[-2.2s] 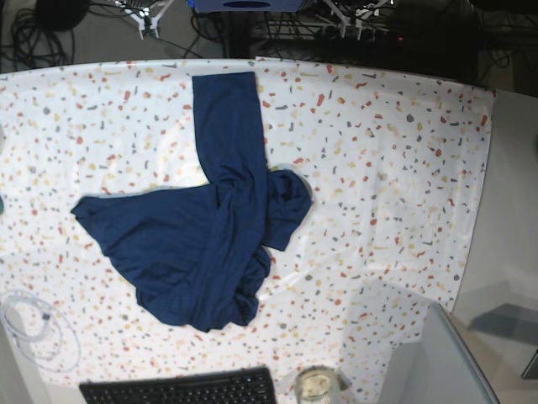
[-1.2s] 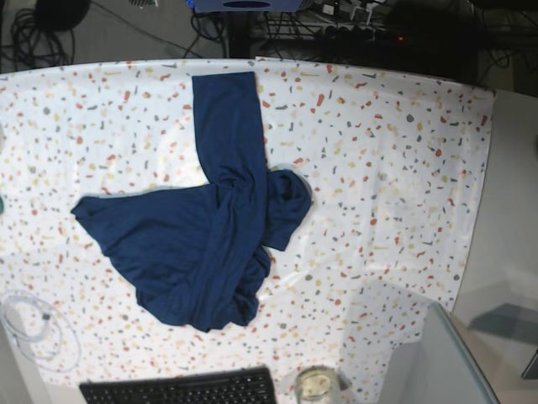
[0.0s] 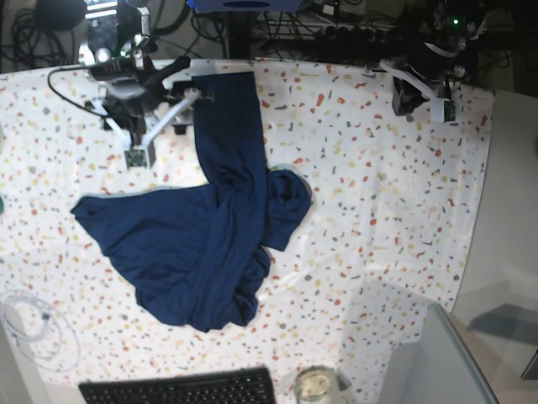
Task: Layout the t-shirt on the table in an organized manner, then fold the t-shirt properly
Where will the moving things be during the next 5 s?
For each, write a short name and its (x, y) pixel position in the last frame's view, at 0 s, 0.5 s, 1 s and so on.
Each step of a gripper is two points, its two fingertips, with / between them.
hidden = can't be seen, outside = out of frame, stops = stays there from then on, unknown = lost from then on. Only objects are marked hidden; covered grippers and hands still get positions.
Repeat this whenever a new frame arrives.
navy blue t-shirt: (207, 222) (207, 223) (198, 232) (188, 234) (178, 235) (179, 235) (216, 236) (226, 236) (232, 227) (228, 221) (228, 221)
robot's left gripper: (391, 114)/(391, 114) (439, 114)/(429, 117) (449, 148)/(449, 148) (364, 154)/(364, 154) (295, 208)/(295, 208) (352, 212)/(352, 212) (411, 246)/(411, 246) (281, 219)/(281, 219) (364, 203)/(364, 203) (410, 209)/(410, 209) (410, 186)/(410, 186)
robot's right gripper: (186, 141)/(148, 141) (216, 154)/(175, 164) (173, 167)/(172, 167) (34, 181)/(32, 180) outside outside (24, 188)/(22, 188) (68, 194)/(67, 194) (66, 190)/(38, 183) (185, 261)/(147, 259) (207, 292)/(171, 286)

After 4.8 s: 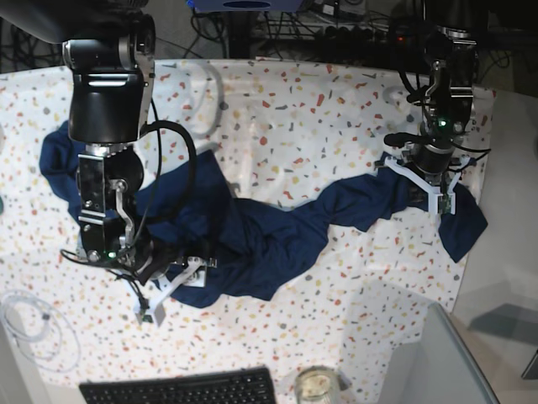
navy blue t-shirt: (228, 221) (228, 221) (230, 222) (230, 217) (226, 211) (222, 205) (220, 202) (220, 202) (220, 202) (219, 202) (214, 202)
robot's left gripper: (411, 197)/(411, 197) (405, 187)/(405, 187) (407, 187)/(407, 187) (407, 188)/(407, 188) (406, 193)/(406, 193) (405, 218)/(405, 218) (405, 187)/(405, 187) (407, 186)/(407, 186) (407, 183)/(407, 183) (409, 186)/(409, 186) (409, 203)/(409, 203)
robot's right gripper: (201, 279)/(164, 274) (204, 279)/(187, 276) (134, 259)/(132, 259) (49, 187)/(48, 186) (41, 143)/(40, 142) (54, 146)/(39, 141) (149, 261)/(116, 268) (171, 259)/(141, 269) (149, 257)/(148, 257) (138, 239)/(137, 240) (118, 280)/(117, 281)

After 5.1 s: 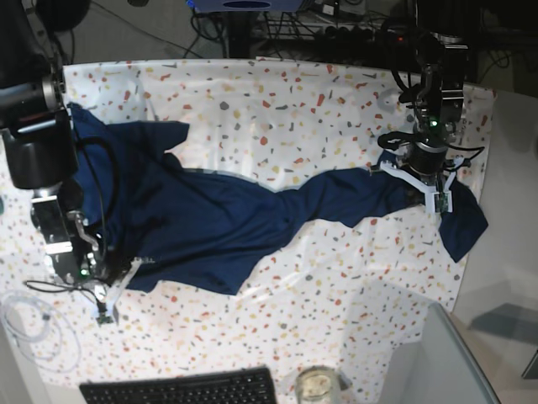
navy blue t-shirt: (214, 202) (214, 202) (214, 202) (214, 201) (214, 200) (214, 198) (213, 194) (212, 185) (212, 179) stops
robot's left gripper: (409, 204)/(409, 204) (460, 206)/(460, 206) (422, 178)/(422, 178) (420, 148)/(419, 148) (444, 153)/(444, 153) (440, 183)/(440, 183) (438, 136)/(438, 136) (456, 161)/(456, 161) (480, 143)/(480, 144) (477, 168)/(464, 172) (477, 165)/(462, 170)
robot's right gripper: (119, 277)/(113, 278) (261, 271)/(220, 272) (231, 292)/(191, 291) (244, 285)/(204, 283) (251, 249)/(246, 250) (224, 235)/(224, 235) (200, 190)/(200, 190) (290, 238)/(249, 244) (255, 254)/(211, 261) (239, 246)/(228, 247) (235, 245)/(233, 246)

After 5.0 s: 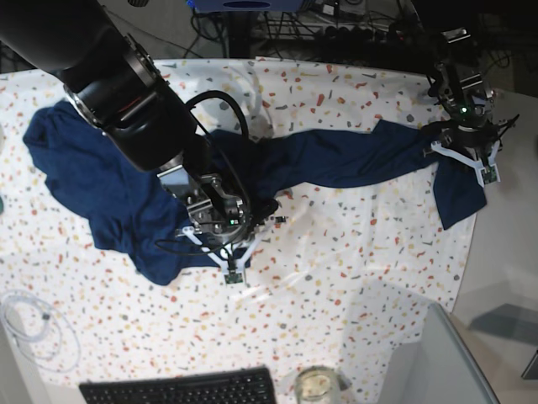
navy blue t-shirt: (212, 179) (212, 179) (212, 179) (214, 191) (217, 219) (211, 283) (174, 258) (149, 196) (150, 183) stops
robot's left gripper: (477, 165)/(462, 170) (486, 175)/(468, 183) (476, 181)/(437, 195) (454, 185)/(445, 188) (494, 261)/(493, 262) outside (425, 267)/(423, 267) (368, 165)/(366, 165) (349, 141)/(347, 140) (369, 149)/(325, 138) (257, 268)/(234, 263)
robot's right gripper: (235, 245)/(233, 246) (235, 245)/(232, 246) (235, 246)/(233, 246) (240, 245)/(238, 245) (251, 359)/(249, 359) outside (25, 347)/(23, 345) (4, 168)/(2, 167) (4, 162)/(2, 161) (11, 149)/(9, 148) (9, 152)/(7, 151)

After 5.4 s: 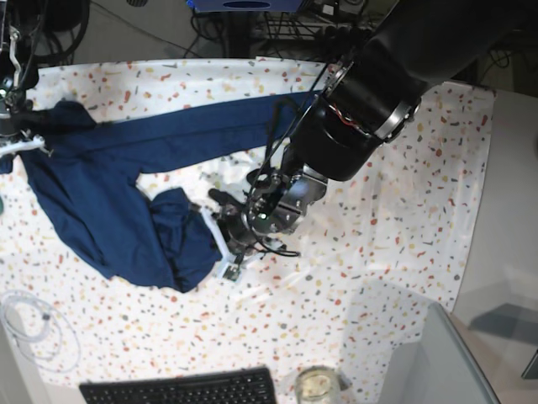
navy blue t-shirt: (150, 183) (190, 173) (216, 165) (203, 167) (199, 167) (196, 167) (195, 167) (195, 167) (192, 166) (188, 164) (188, 167)
robot's left gripper: (216, 245)/(216, 245) (297, 249)/(296, 249) (377, 250)/(377, 250) (422, 232)/(421, 232) (518, 156)/(518, 156) (456, 163)/(455, 163) (479, 140)/(479, 140) (484, 128)/(484, 128) (449, 145)/(449, 145) (294, 205)/(294, 205) (285, 221)/(285, 221)
robot's right gripper: (8, 157)/(7, 156) (9, 153)/(7, 151) (24, 175)/(22, 174) outside (14, 189)/outside (214, 200)/(189, 208) (277, 194)/(248, 207) (255, 213)/(228, 227) (266, 207)/(265, 207) (245, 228)/(244, 229) (227, 217)/(226, 218)

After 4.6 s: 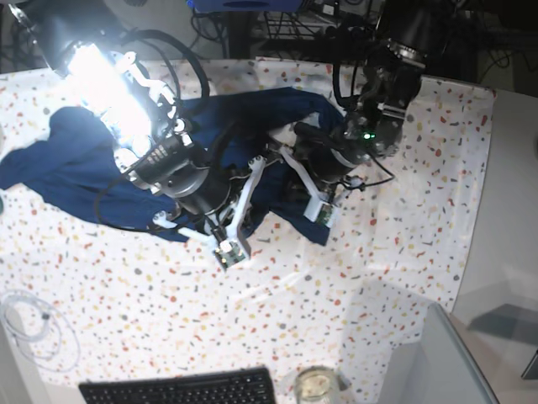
navy blue t-shirt: (187, 163) (188, 168) (189, 172) (189, 173) (189, 173) (190, 173) (194, 173) stops
robot's left gripper: (283, 195)/(283, 195) (290, 240)/(290, 240) (297, 322)/(297, 322) (489, 219)/(489, 219) (494, 128)/(494, 128) (492, 129)/(492, 129) (496, 136)/(496, 136) (465, 141)/(465, 141) (394, 147)/(394, 147) (293, 223)/(293, 223) (370, 185)/(363, 185)
robot's right gripper: (243, 232)/(242, 232) (232, 201)/(231, 202) (271, 153)/(270, 153) (294, 150)/(272, 164) (260, 190)/(230, 203) (259, 191)/(258, 192) (349, 169)/(347, 170) (347, 184)/(312, 217) (209, 209)/(208, 209) (53, 193)/(53, 193) (36, 169)/(30, 166)

